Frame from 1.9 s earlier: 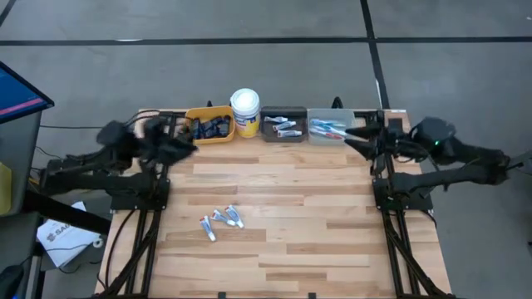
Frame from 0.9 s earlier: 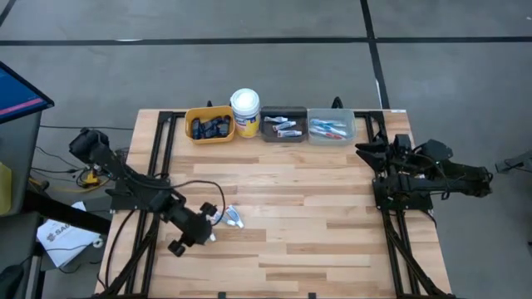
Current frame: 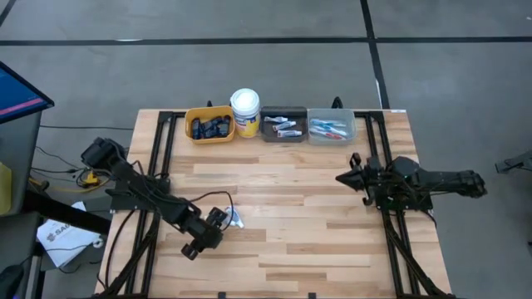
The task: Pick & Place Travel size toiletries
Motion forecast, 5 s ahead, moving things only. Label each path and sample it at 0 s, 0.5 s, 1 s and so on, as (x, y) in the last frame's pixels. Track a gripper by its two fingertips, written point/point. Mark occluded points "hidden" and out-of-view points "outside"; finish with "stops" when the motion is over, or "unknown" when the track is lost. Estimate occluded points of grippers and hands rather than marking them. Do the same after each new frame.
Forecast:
travel-size toothpaste tube: hidden hidden hidden hidden (239, 182) (272, 139) (285, 130) stops
robot's left gripper: (218, 236)/(211, 247) (214, 232)/(207, 242) (215, 234)/(210, 241) (215, 235)/(212, 239) (249, 186)/(248, 190) (284, 125)/(285, 129) (288, 123)/(290, 128) (287, 119)/(291, 131) (258, 183)/(250, 201) (231, 219)/(222, 235) (234, 221)/(229, 236)

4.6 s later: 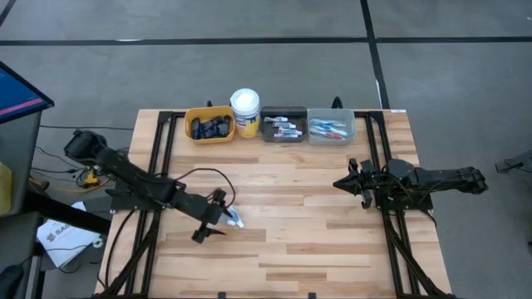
travel-size toothpaste tube: (222, 218) (222, 218) (223, 220) (228, 220) (247, 184) (274, 143) hidden hidden (277, 127) stops
robot's left gripper: (232, 218)/(225, 234) (234, 221)/(229, 236) (233, 224)/(231, 231) (237, 226)/(236, 230) (254, 180)/(254, 185) (286, 142)/(286, 147) (293, 124)/(294, 127) (290, 120)/(292, 126) (289, 137)/(288, 152) (246, 206)/(235, 219) (250, 224)/(241, 237)

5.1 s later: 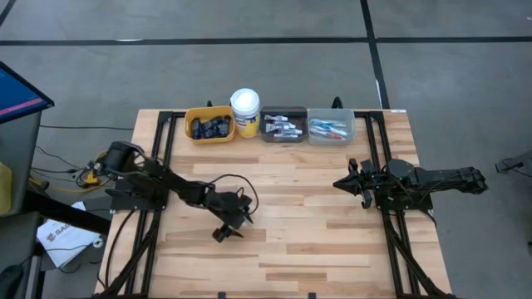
travel-size toothpaste tube: (235, 215) hidden hidden hidden (265, 183) (265, 183) (265, 183) (266, 183) (268, 184) (273, 168) (274, 127)
robot's left gripper: (252, 224)/(242, 237) (253, 225)/(247, 235) (251, 226)/(250, 229) (252, 219)/(252, 220) (277, 160)/(277, 160) (274, 176)/(275, 180) (254, 179)/(260, 187) (255, 187)/(261, 195) (256, 190)/(259, 193) (261, 184)/(263, 186) (265, 131)/(267, 133)

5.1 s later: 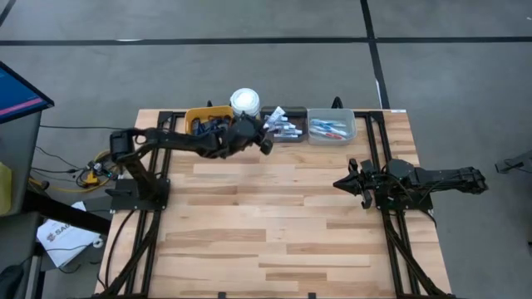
travel-size toothpaste tube: (274, 117) (278, 123) (279, 130) stops
robot's left gripper: (265, 128)/(267, 129) (275, 130)/(277, 131) (271, 125)/(279, 131) (252, 120)/(252, 121) (201, 144)/(201, 144) (209, 159)/(209, 159) (214, 170)/(214, 170) (205, 192)/(205, 192) (214, 175)/(214, 175) (212, 177)/(212, 177) (191, 171)/(191, 171)

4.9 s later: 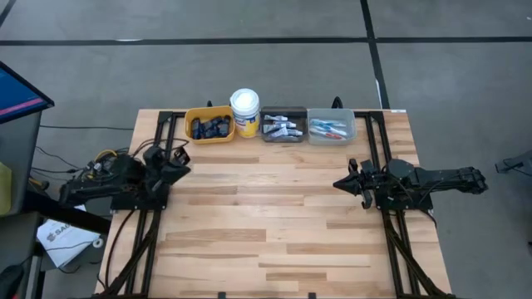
robot's left gripper: (191, 169)/(191, 169) (200, 198)/(200, 198) stops

